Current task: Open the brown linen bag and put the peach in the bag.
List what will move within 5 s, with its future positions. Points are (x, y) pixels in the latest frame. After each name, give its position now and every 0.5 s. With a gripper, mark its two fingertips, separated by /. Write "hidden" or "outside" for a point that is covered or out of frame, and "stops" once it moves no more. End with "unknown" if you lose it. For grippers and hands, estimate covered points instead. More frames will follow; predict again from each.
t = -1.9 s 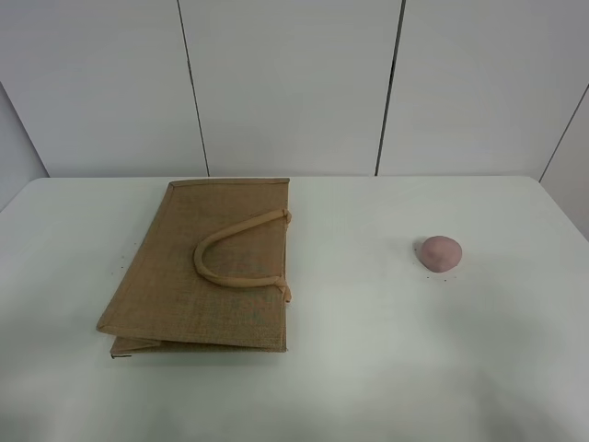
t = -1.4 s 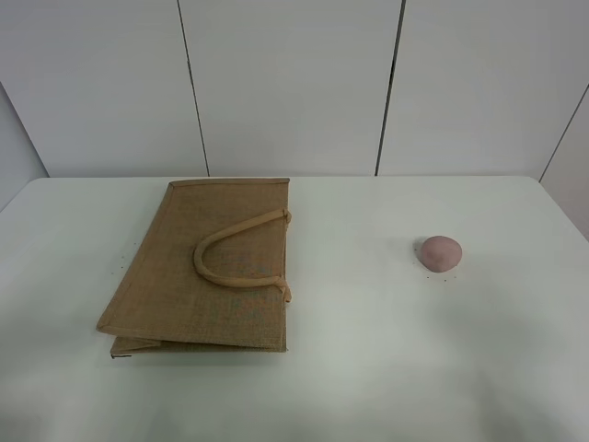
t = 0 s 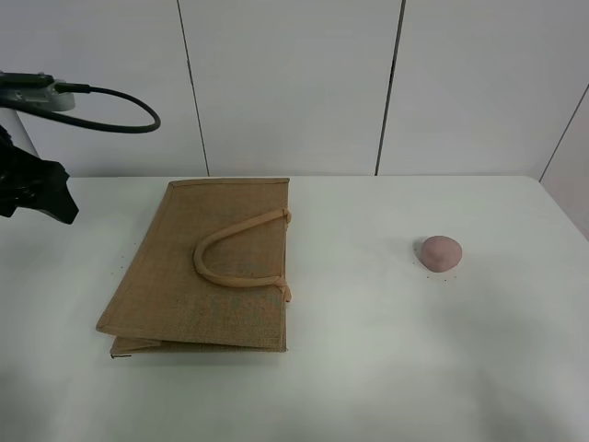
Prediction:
brown linen bag: (206, 268) (206, 268) (206, 268) (206, 268) (206, 268) (206, 269) (206, 269) (206, 264) (210, 251) (208, 240) (204, 235)
left gripper: (8, 216)/(71, 223) (89, 214)/(142, 222) (164, 222)/(212, 227) (177, 247)/(222, 249) (181, 259)/(225, 261) (186, 264)/(219, 266) (194, 264)/(208, 266) (202, 191)/(212, 193) (185, 120)/(197, 122) (169, 85)/(181, 88) (162, 74)/(175, 76)

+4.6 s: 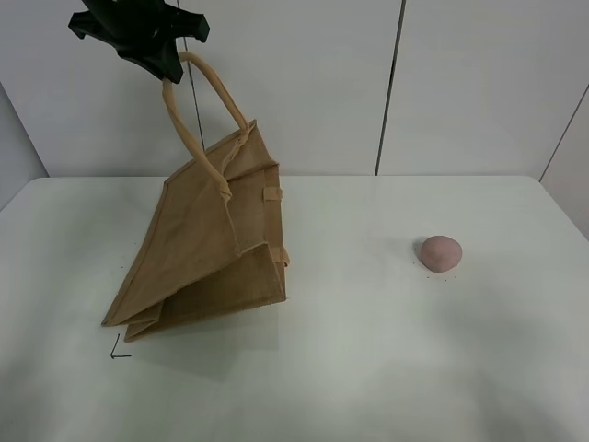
pink peach: (440, 253) (440, 253) (440, 253) (440, 253) (440, 253) (440, 253) (441, 253) (442, 254) (425, 245) (374, 207) (323, 169)
right gripper: outside outside outside outside (412, 209)/(472, 204) (407, 231)/(464, 227) (406, 241)/(461, 238) (412, 254)/(454, 247) (417, 243)/(430, 235) (368, 204)/(378, 197) (318, 166)/(325, 159)

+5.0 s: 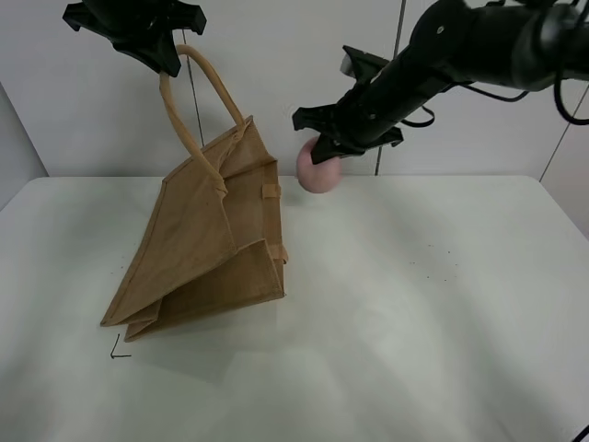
brown linen bag: (204, 235) (204, 235) (205, 236) (198, 237) (195, 238) stops
pink peach: (318, 166) (268, 191) (247, 203) (228, 212) (229, 226) (230, 238) stops
right gripper: (314, 163)/(321, 156) (263, 188)/(269, 180) (243, 201)/(249, 192) (223, 209)/(228, 200) (221, 204)/(235, 206) (230, 200)/(254, 211) (283, 201)/(316, 207) (335, 202)/(379, 202) (383, 205)/(434, 200) (404, 212)/(457, 207) (415, 216)/(474, 214)

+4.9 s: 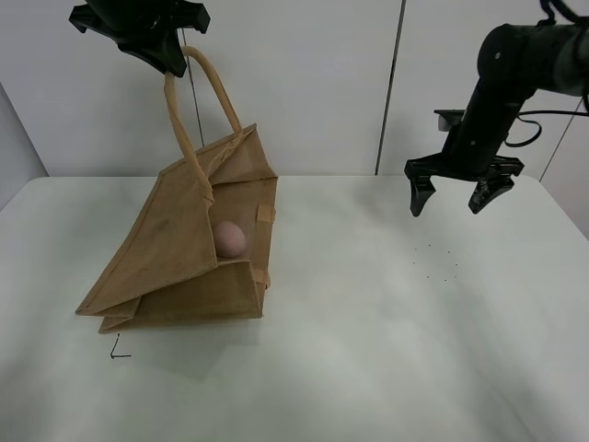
brown linen bag: (191, 238) (191, 238) (191, 238) (191, 238) (191, 238) (191, 242) (190, 247) stops
left gripper: (168, 74)/(181, 77) (168, 74)/(181, 77) (168, 74)/(181, 77) (168, 74)/(181, 77) (168, 77)/(182, 80) (172, 90)/(185, 92) (185, 147)/(197, 150) (196, 199)/(207, 203) (178, 205)/(212, 212) (162, 172)/(202, 180) (111, 172)/(155, 175)

